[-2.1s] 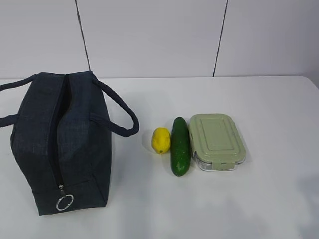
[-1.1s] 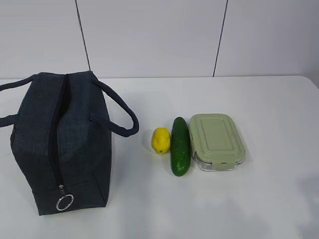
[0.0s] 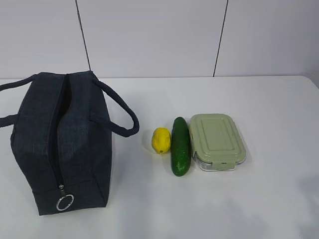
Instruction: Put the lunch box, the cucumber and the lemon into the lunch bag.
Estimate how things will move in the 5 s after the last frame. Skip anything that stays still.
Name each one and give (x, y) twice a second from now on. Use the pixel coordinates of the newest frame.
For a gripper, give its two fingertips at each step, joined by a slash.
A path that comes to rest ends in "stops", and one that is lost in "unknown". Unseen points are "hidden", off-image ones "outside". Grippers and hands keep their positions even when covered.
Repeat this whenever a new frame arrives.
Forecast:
robot's right gripper: outside outside outside (288, 79)/(306, 77) (304, 63)/(313, 69) (286, 105)/(293, 111) (260, 130)/(266, 135) (256, 120)/(263, 126) (249, 129)/(257, 138) (239, 125)/(247, 133) (233, 127)/(241, 135)

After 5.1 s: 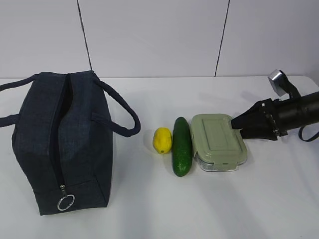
robot's right gripper: (232, 126)/(240, 134) (227, 131)/(235, 140) (224, 133)/(232, 142) (225, 135)/(233, 143) stops

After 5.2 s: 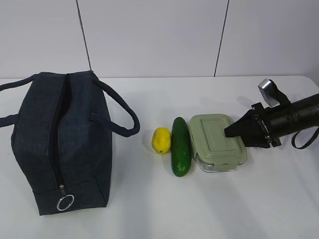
robot's right gripper: (225, 136)/(232, 144) (225, 136)/(232, 144) (225, 136)/(232, 144) (225, 136)/(232, 144) (226, 136)/(232, 144) (226, 136)/(232, 144) (226, 136)/(232, 144) (226, 136)/(232, 144) (227, 135)/(234, 144) (228, 135)/(235, 144) (229, 128)/(236, 137)

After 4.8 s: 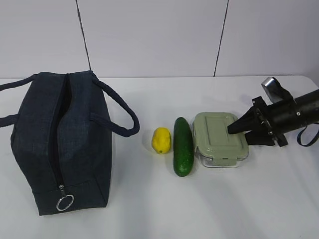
green-lidded lunch box: (221, 139) (220, 132) (219, 124) (219, 116) (220, 107) (219, 104) (196, 95) (165, 79) (134, 63) (105, 66) (79, 81)
navy lunch bag: (63, 143) (63, 143) (63, 143) (63, 143) (63, 143) (63, 143) (64, 143) (65, 142) (67, 142) (68, 141) (70, 141)
robot's left gripper: outside outside outside outside (4, 100)/(19, 94) (13, 100)/(28, 96) (29, 102)/(42, 96) (36, 103)/(42, 100) (43, 101)/(43, 101) (45, 100)/(45, 100) (47, 98)/(47, 98)
robot's right gripper: (228, 132)/(235, 141) (229, 124)/(237, 133) (224, 118)/(232, 128) (226, 109)/(234, 119) (227, 100)/(235, 110) (227, 96)/(235, 107) (205, 88)/(213, 98) (192, 70)/(200, 81) (154, 59)/(162, 73) (118, 46)/(127, 62) (94, 64)/(106, 80)

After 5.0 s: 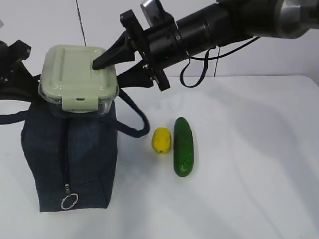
green-lidded lunch box: (79, 81) (97, 109) (86, 122) (71, 120) (68, 122) hidden hidden hidden hidden hidden hidden
navy lunch bag: (70, 141) (79, 139) (76, 137) (64, 137) (61, 140) (57, 142) (53, 144) stops
robot's left gripper: (47, 98)/(47, 98) (53, 92)/(53, 92) (55, 92)/(55, 92) (55, 92)/(55, 92) (57, 92)/(57, 92) (54, 97)/(54, 97) (42, 100)/(42, 100) stops
robot's right gripper: (94, 64)/(106, 80) (112, 94)/(126, 103) (90, 112)/(105, 119) (72, 112)/(85, 121) (67, 116)/(81, 123) (60, 114)/(75, 124) (96, 96)/(110, 103) (153, 114)/(169, 114) (180, 104)/(199, 104) (174, 115)/(193, 118) (173, 128)/(191, 130)

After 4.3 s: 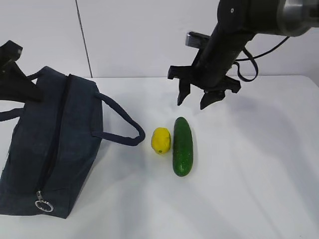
green cucumber: (183, 147) (183, 147) (183, 147) (184, 147) (184, 147) (187, 149) (175, 120) (119, 91) (76, 96) (70, 116) (67, 116)
robot's right gripper: (178, 102)/(198, 105) (173, 122)/(191, 125) (172, 126)/(190, 129) (176, 126)/(188, 128) (176, 126)/(188, 127) (177, 127)/(189, 128) (178, 110)/(190, 111) (110, 58)/(122, 64) (65, 64)/(79, 70) (57, 96)/(70, 101) (50, 89)/(62, 93)

